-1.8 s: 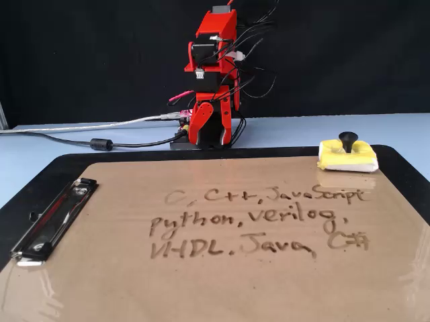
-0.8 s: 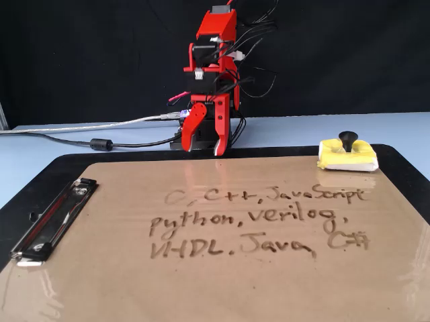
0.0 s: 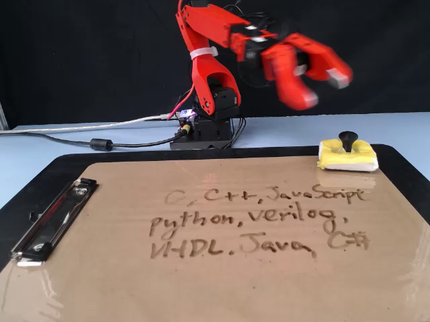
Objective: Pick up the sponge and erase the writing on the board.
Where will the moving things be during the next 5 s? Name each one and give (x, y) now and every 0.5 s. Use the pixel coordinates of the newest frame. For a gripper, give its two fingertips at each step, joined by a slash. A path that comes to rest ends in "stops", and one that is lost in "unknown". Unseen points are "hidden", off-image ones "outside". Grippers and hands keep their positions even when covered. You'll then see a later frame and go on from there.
yellow and white sponge with black knob: (347, 154) (347, 154) (347, 154) (347, 154) (347, 154) (347, 154) (341, 157) (306, 173) (232, 203) (176, 240) (175, 183)
red robot gripper: (313, 105)/(345, 85) (349, 126)/(370, 111) (360, 141)/(373, 130) (359, 151)/(368, 141) (360, 154)/(368, 145) (360, 154)/(365, 146) (356, 156)/(361, 149) (313, 178)/(322, 172) (223, 208)/(238, 207) (156, 243)/(172, 244) (158, 187)/(169, 188)

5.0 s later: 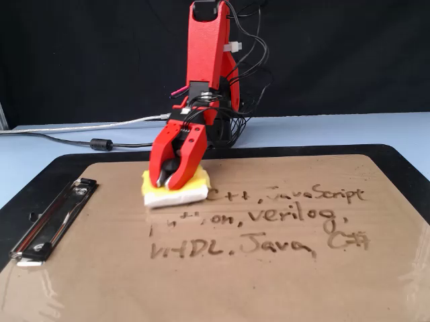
yellow and white sponge with black knob: (175, 183) (169, 197) (174, 205) (192, 191) (205, 178) (196, 172) (185, 180) (170, 219) (154, 262) (173, 270) (211, 256)
red robot gripper: (158, 187)/(169, 188) (150, 200)/(162, 203) (156, 206)/(168, 209) (178, 192)/(191, 193) (193, 180)/(205, 180) (182, 174)/(192, 175) (169, 180)/(180, 183) (149, 218)/(162, 221) (127, 264)/(143, 266) (148, 273)/(165, 275) (193, 261)/(210, 261)

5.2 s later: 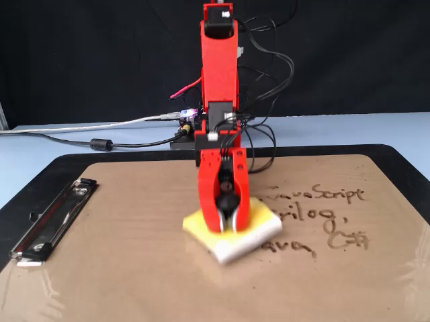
yellow and white sponge with black knob: (232, 226) (239, 252) (250, 239) (270, 238) (279, 237) (277, 214) (285, 212) (307, 223) (351, 233) (344, 211) (323, 212)
red robot gripper: (220, 231)/(235, 231) (227, 257)/(243, 256) (240, 243)/(256, 241) (265, 241)/(280, 239) (277, 241)/(293, 237) (276, 221)/(289, 218) (285, 221)/(299, 218) (311, 231)/(326, 227) (364, 241)/(378, 235) (358, 217)/(371, 211) (331, 217)/(345, 212)

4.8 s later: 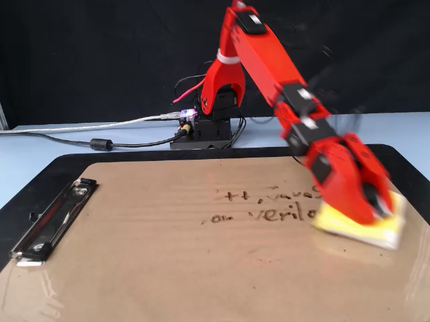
yellow and white sponge with black knob: (360, 217) (266, 205) (243, 202) (219, 199) (215, 184) (221, 183) (214, 183) (224, 191) (239, 201) (252, 209) (269, 215)
red robot gripper: (374, 222)/(389, 215) (265, 211)/(279, 207) (239, 207)/(253, 205) (212, 203)/(226, 202) (208, 188)/(222, 189) (214, 187)/(227, 187) (205, 187)/(218, 187) (217, 195)/(230, 194) (234, 205)/(247, 204) (247, 212)/(261, 211) (269, 219)/(282, 217)

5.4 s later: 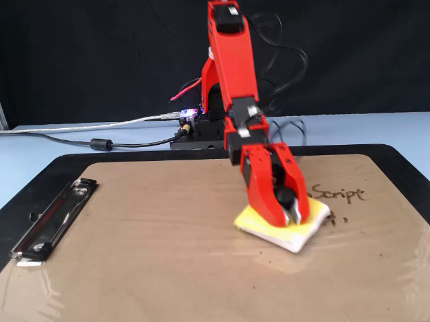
yellow and white sponge with black knob: (283, 219) (295, 213) (307, 206) (318, 199) (326, 193) (321, 183) (313, 172) (319, 171) (341, 185) (357, 192) (362, 192)
red robot gripper: (286, 225)/(299, 223) (300, 218)/(313, 215) (314, 211)/(327, 207) (326, 204)/(339, 198) (337, 196)/(349, 190) (333, 186)/(345, 180) (325, 176)/(336, 170) (330, 175)/(341, 169) (354, 189)/(365, 182) (372, 196)/(384, 188) (377, 195)/(389, 188)

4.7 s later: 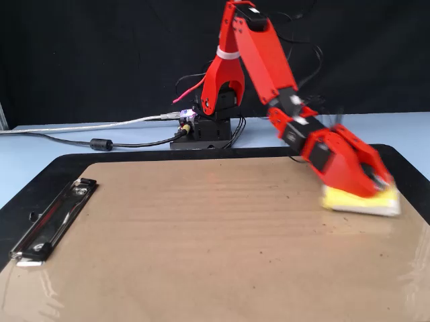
yellow and white sponge with black knob: (361, 192) (363, 192) (360, 194) (292, 196) (331, 215) (371, 197) (331, 178) (317, 207) (288, 182) (327, 164) (342, 162)
red robot gripper: (376, 195)/(388, 188) (378, 195)/(391, 188) (374, 197)/(386, 190) (296, 198)/(310, 194) (342, 217)/(356, 211) (389, 199)/(399, 192) (345, 180)/(357, 174) (329, 207)/(342, 202) (298, 184)/(310, 179) (340, 167)/(349, 160) (356, 171)/(371, 159)

